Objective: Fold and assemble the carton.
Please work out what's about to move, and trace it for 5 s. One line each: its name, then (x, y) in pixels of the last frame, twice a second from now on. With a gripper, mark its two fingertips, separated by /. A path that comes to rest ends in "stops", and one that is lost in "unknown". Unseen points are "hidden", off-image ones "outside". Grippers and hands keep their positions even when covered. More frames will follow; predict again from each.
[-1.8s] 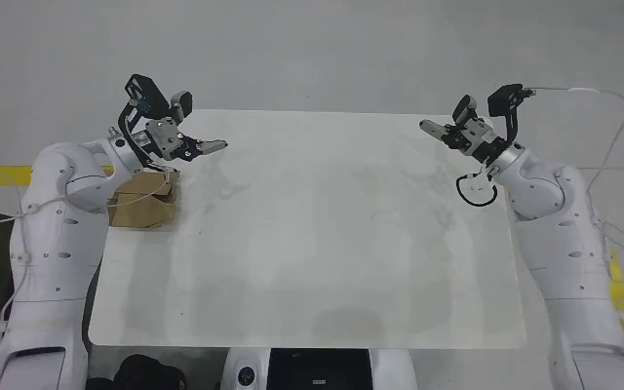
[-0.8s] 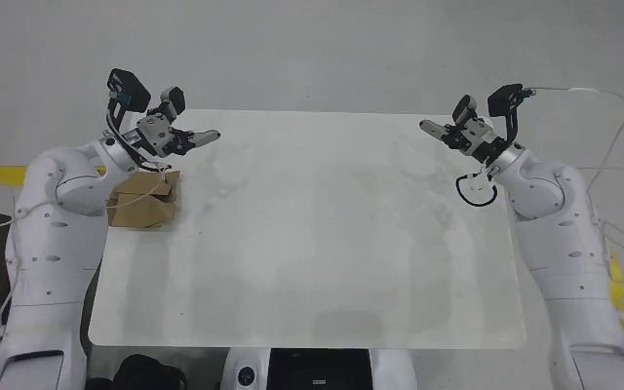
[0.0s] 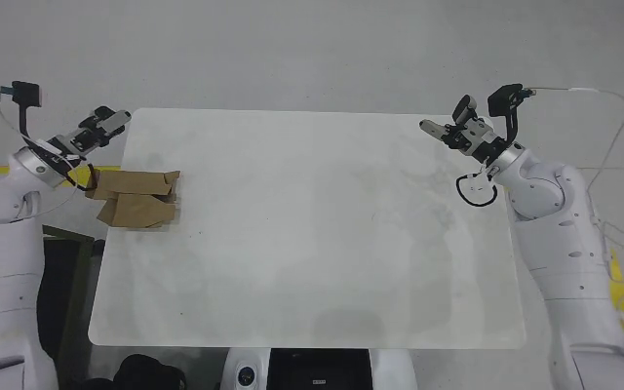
brown cardboard carton: (135, 197) (135, 197) (135, 197) (135, 197) (136, 196) (142, 191) (165, 167) (187, 143) (221, 144) (270, 182) (288, 207)
robot's left gripper: (116, 116)/(126, 115) (75, 140)/(72, 117) (66, 161)/(54, 134) (69, 191)/(70, 162) (93, 202)/(92, 172) (100, 181)/(99, 176) (84, 143)/(84, 143) (119, 94)/(119, 94) (199, 92)/(199, 92) (268, 128)/(269, 128) (298, 164)/(298, 164)
robot's right gripper: (421, 125)/(455, 101) (421, 125)/(455, 101) (421, 125)/(455, 101) (421, 125)/(455, 101) (421, 125)/(455, 101) (421, 125)/(455, 101) (421, 125)/(455, 101) (421, 125)/(455, 101) (421, 125)/(455, 101) (421, 125)/(455, 101) (390, 157)/(408, 129)

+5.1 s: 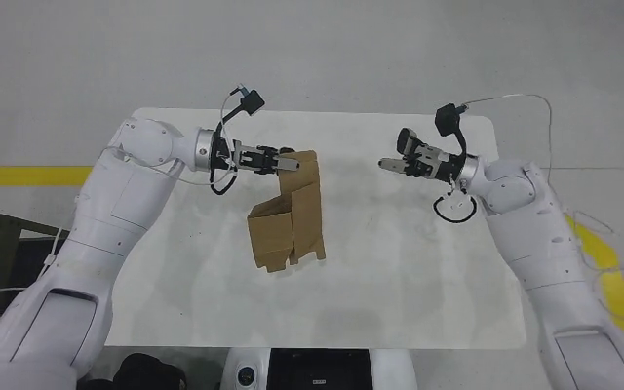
brown cardboard carton: (290, 212) (298, 211) (303, 207) (305, 208) (307, 203) (315, 186) (322, 170) (323, 168) (320, 170) (309, 180) (318, 212)
robot's left gripper: (299, 166)/(299, 166) (308, 166)/(308, 166) (308, 158)/(308, 158) (311, 161)/(311, 161) (308, 150)/(309, 157) (283, 151)/(285, 165) (283, 175)/(287, 194) (292, 184)/(295, 198) (294, 190)/(294, 191) (282, 198)/(282, 198) (287, 233)/(287, 233)
robot's right gripper: (381, 165)/(395, 137) (341, 188)/(340, 162) (326, 203)/(323, 175) (313, 200)/(312, 190) (311, 193)/(310, 192) (324, 170)/(324, 170) (335, 156)/(335, 156) (335, 154)/(335, 153) (335, 154)/(334, 153) (361, 167)/(358, 156) (371, 201)/(363, 190)

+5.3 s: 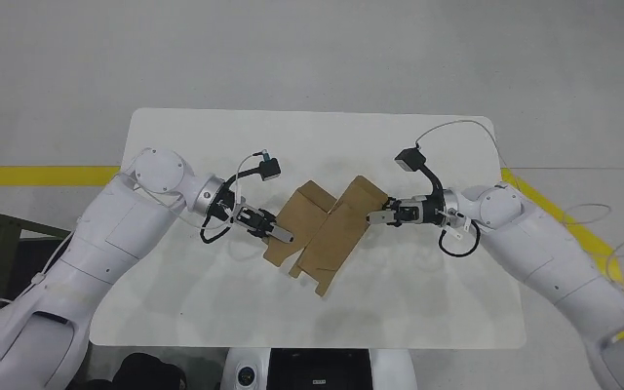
brown cardboard carton: (324, 231) (329, 218) (333, 205) (337, 193) (338, 180) (337, 171) (332, 173) stops
robot's left gripper: (292, 240)/(292, 240) (293, 242)/(293, 242) (297, 237)/(298, 238) (283, 189)/(278, 185) (293, 184)/(288, 177) (294, 184)/(283, 175) (292, 173)/(285, 163) (285, 168)/(284, 156) (285, 171)/(287, 160) (289, 170)/(292, 165) (292, 173)/(294, 170)
robot's right gripper: (370, 219)/(360, 207) (351, 224)/(348, 220) (348, 217)/(348, 217) (363, 184)/(363, 184) (363, 170)/(362, 169) (356, 171)/(356, 171) (351, 171)/(351, 171) stops

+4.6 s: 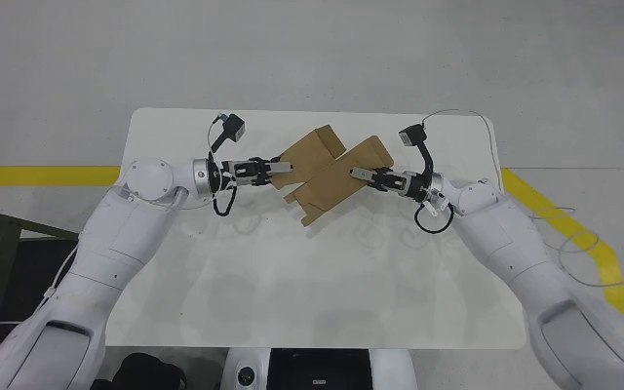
brown cardboard carton: (330, 173) (330, 173) (312, 175) (306, 185) (311, 200) (314, 206) (317, 205) (321, 205) (326, 206) (330, 198) (330, 192)
robot's left gripper: (289, 170)/(292, 166) (292, 172)/(293, 171) (290, 168)/(290, 168) (290, 189)/(290, 189) (299, 202)/(299, 202) (301, 207)/(301, 207) (301, 206)/(301, 206) (299, 207)/(300, 207) (301, 211)/(301, 211) (293, 199)/(294, 208) (298, 201)/(286, 204)
robot's right gripper: (350, 170)/(350, 170) (350, 170)/(350, 170) (371, 169)/(369, 165) (364, 176)/(362, 168) (344, 192)/(342, 183) (336, 196)/(336, 188) (327, 198)/(326, 192) (323, 200)/(322, 197) (319, 201)/(319, 200) (323, 192)/(323, 192) (322, 186)/(322, 186)

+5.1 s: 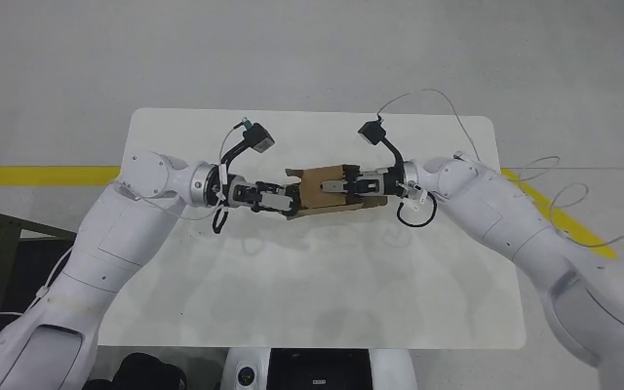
brown cardboard carton: (330, 191) (324, 191) (322, 190) (333, 189) (327, 203) (331, 191) (336, 180) (333, 170) (327, 162) (321, 158) (332, 170)
robot's left gripper: (301, 202)/(289, 204) (306, 196)/(301, 199) (308, 195)/(307, 202) (298, 189)/(295, 192) (295, 183)/(295, 186) (297, 184)/(297, 186) (299, 189)/(301, 195) (304, 200)/(306, 207) (307, 204)/(308, 211) (305, 200)/(306, 207) (294, 189)/(292, 194)
robot's right gripper: (320, 186)/(320, 186) (312, 187)/(312, 186) (312, 184)/(312, 184) (325, 184)/(325, 184) (319, 200)/(319, 200) (316, 202)/(316, 202) (329, 177)/(329, 177) (330, 165)/(330, 164) (322, 160)/(322, 159) (314, 168)/(314, 168) (329, 166)/(328, 166)

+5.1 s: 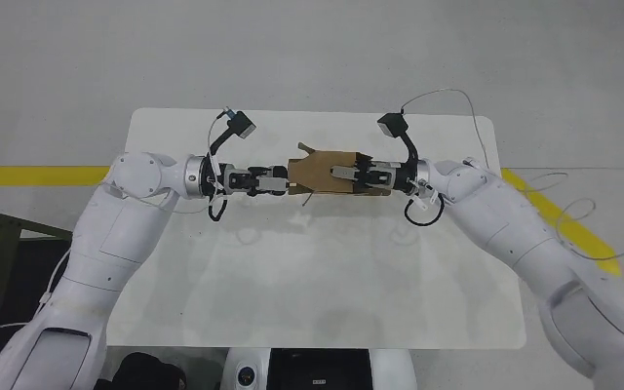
brown cardboard carton: (334, 173) (341, 183) (336, 186) (330, 189) (325, 190) (327, 181) (339, 164) (331, 175) (325, 181) (326, 184) (330, 188)
robot's left gripper: (287, 181)/(286, 185) (265, 172)/(280, 183) (273, 174)/(294, 192) (281, 174)/(301, 193) (282, 173)/(301, 190) (278, 171)/(297, 186) (285, 186)/(303, 206) (284, 179)/(302, 196) (285, 180)/(303, 197) (286, 176)/(303, 193) (285, 175)/(302, 190)
robot's right gripper: (330, 170)/(330, 170) (341, 181)/(341, 181) (340, 184)/(340, 184) (331, 188)/(330, 188) (322, 193)/(322, 193) (327, 181)/(327, 180) (336, 166)/(336, 166) (324, 180)/(324, 180) stops

